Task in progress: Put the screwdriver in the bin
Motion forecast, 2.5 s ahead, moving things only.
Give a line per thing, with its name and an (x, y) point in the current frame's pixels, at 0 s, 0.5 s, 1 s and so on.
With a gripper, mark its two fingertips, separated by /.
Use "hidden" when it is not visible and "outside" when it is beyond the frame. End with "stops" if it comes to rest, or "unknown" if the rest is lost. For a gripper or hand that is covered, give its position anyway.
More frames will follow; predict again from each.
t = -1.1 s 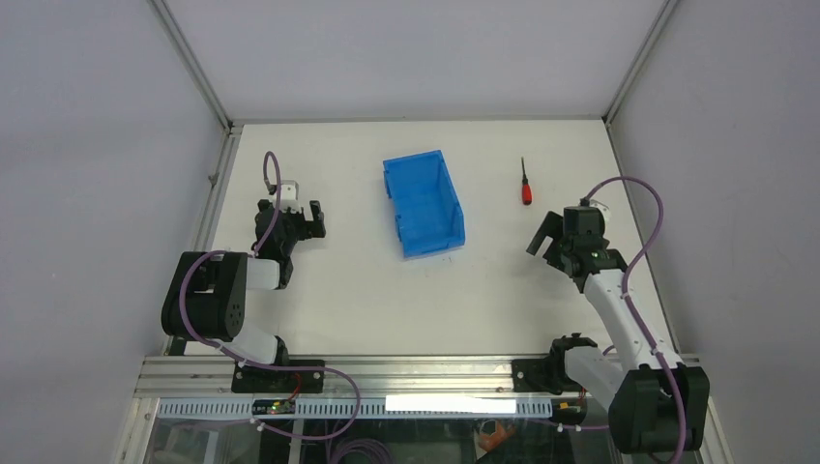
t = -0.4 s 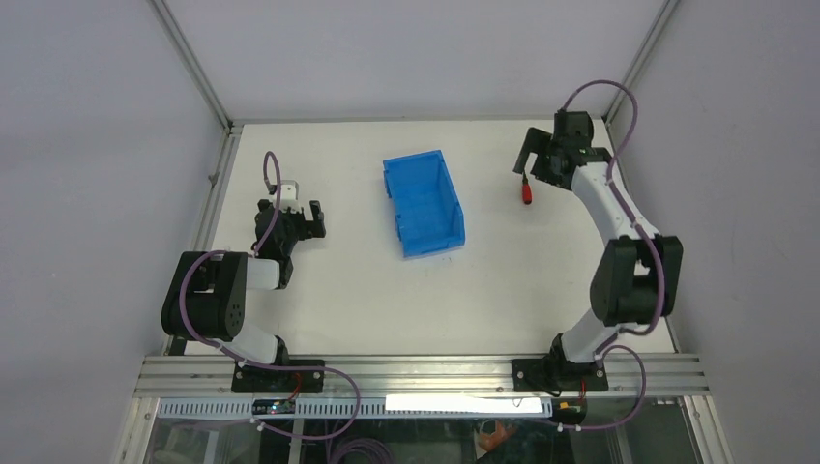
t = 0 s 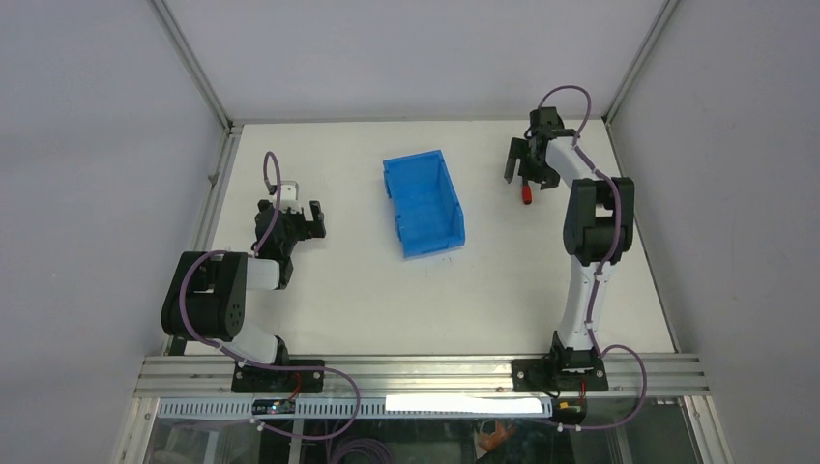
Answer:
red-handled screwdriver: (525, 183) (518, 178) (474, 146) (423, 177) (421, 219) (419, 222)
right gripper: (507, 181)/(542, 188) (513, 185)/(524, 188) (470, 162)/(483, 165) (424, 194)/(435, 195) (421, 230)/(433, 228) (441, 195)/(466, 194)

